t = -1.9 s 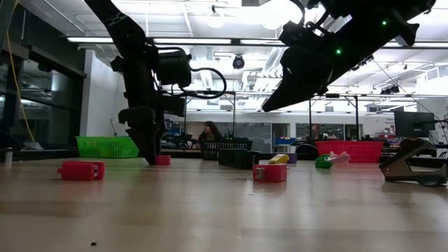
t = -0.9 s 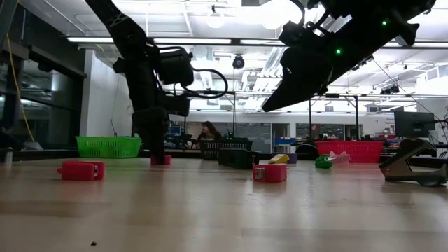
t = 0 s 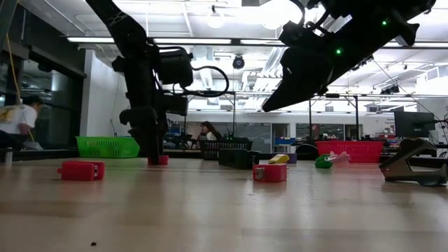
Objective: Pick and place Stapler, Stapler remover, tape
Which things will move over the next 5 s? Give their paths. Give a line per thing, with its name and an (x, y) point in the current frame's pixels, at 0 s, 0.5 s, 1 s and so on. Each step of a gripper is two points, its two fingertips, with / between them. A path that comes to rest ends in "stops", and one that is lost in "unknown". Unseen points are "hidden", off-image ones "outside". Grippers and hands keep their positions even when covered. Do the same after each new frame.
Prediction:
small red stapler: (158, 160) (159, 160) (166, 157) (192, 137) (220, 111) (232, 97) (237, 92) (239, 90) (239, 90) (268, 109) (314, 120)
robot's left gripper: (158, 165)/(153, 166) (154, 165)/(151, 167) (154, 166)/(153, 166) (192, 142)/(189, 142) (221, 108)/(219, 111) (229, 99)/(228, 102) (236, 93)/(235, 96) (239, 91)/(238, 94) (239, 91)/(237, 94) (217, 98)/(214, 109) (199, 109)/(195, 120)
robot's right gripper: (262, 109)/(269, 108) (262, 109)/(269, 108) (262, 109)/(269, 108) (250, 93)/(252, 94) (245, 85)/(245, 81) (243, 89)/(241, 85) (240, 87)/(239, 84) (239, 86)/(239, 85) (239, 86)/(239, 85) (261, 109)/(262, 108) (318, 116)/(320, 116)

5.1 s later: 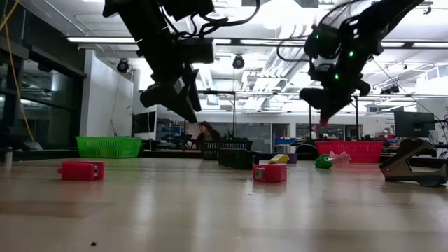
small red stapler: (324, 121) (337, 136) hidden hidden hidden hidden hidden hidden hidden hidden hidden
small red stapler: (83, 171) (83, 171) (83, 171) (83, 171) (83, 171) (83, 171) (83, 171) (83, 171) (83, 171) (83, 171) (151, 132)
robot's left gripper: (199, 109)/(195, 120) (199, 112)/(196, 122) (199, 113)/(195, 123) (172, 125)/(167, 134) (128, 138)/(113, 141) (101, 138)/(79, 137) (105, 143)/(85, 142) (95, 165)/(71, 168) (96, 169)/(72, 174) (85, 184)/(70, 188) (144, 150)/(141, 153)
robot's right gripper: (322, 120)/(324, 119) (335, 137)/(337, 136) (335, 141)/(343, 138) (318, 124)/(330, 125) (297, 92)/(304, 95) (294, 81)/(300, 85) (296, 73)/(301, 77) (295, 73)/(301, 77) (295, 76)/(300, 79) (295, 76)/(300, 79) (290, 70)/(294, 77)

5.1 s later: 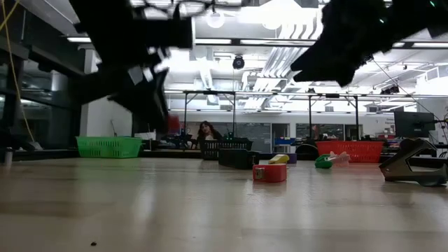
small red stapler: (165, 125) (221, 57) (238, 37) hidden hidden hidden hidden hidden hidden hidden (261, 88)
robot's left gripper: (167, 126)/(166, 129) (219, 58)/(221, 62) (230, 41)/(233, 44) (228, 41)/(231, 44) (227, 41)/(230, 44) (225, 41)/(228, 44) (227, 42)/(230, 45) (227, 45)/(230, 48) (227, 45)/(230, 48) (226, 48)/(232, 56) (217, 55)/(222, 67)
robot's right gripper: (290, 67)/(292, 77) (302, 69)/(305, 80) (253, 39)/(261, 48) (235, 37)/(246, 44) (231, 26)/(240, 37) (228, 26)/(237, 36) (228, 28)/(235, 36) (227, 43)/(231, 46) (225, 45)/(228, 48) (224, 49)/(227, 51) (237, 74)/(240, 75)

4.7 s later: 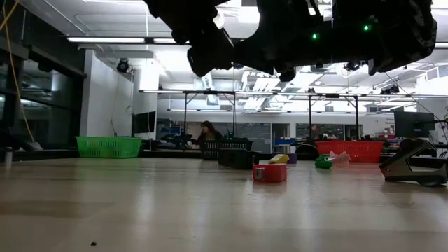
small red stapler: hidden (261, 88) (314, 107) (335, 122) (343, 129) hidden hidden hidden hidden hidden hidden
robot's left gripper: (224, 51)/(230, 62) (206, 64)/(210, 77) (189, 87)/(192, 99) (186, 105)/(189, 115) (198, 109)/(201, 118) (212, 113)/(214, 121) (211, 110)/(213, 117) (193, 101)/(194, 100) (151, 86)/(147, 81) (130, 75)/(124, 68) (126, 67)/(120, 59)
robot's right gripper: (225, 54)/(227, 56) (258, 82)/(262, 82) (313, 105)/(316, 104) (332, 121)/(335, 120) (340, 127)/(344, 127) (337, 129)/(346, 128) (326, 127)/(338, 127) (315, 99)/(324, 101) (307, 91)/(315, 95) (298, 73)/(300, 80) (308, 59)/(293, 65)

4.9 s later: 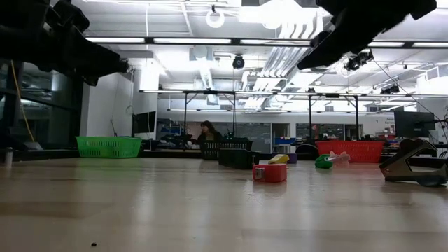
small red stapler: (270, 173) (270, 173) (270, 173) (270, 173) (270, 173) (270, 173) (277, 163) (297, 139) (316, 119) (328, 123) (334, 134)
robot's right gripper: (308, 57)/(297, 66) (293, 97)/(272, 95) (273, 136)/(249, 131) (279, 146)/(251, 140) (283, 170)/(253, 162) (278, 177)/(254, 170) (270, 175)/(261, 173) (287, 152)/(286, 152) (308, 120)/(311, 119) (323, 124)/(327, 122) (330, 139)/(335, 139)

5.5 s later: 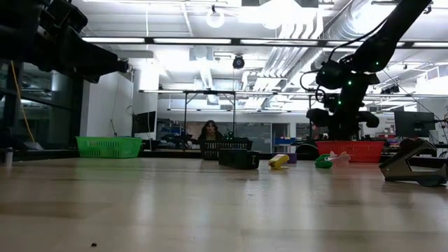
robot's right gripper: (331, 144)/(335, 144) (323, 142)/(334, 142) (310, 127)/(319, 130) (312, 138)/(309, 134) (331, 145)/(324, 139) (347, 151)/(335, 144) (342, 150)/(327, 146) (347, 163)/(332, 158) (347, 166)/(333, 162) (352, 169)/(341, 166) (347, 167)/(344, 166)

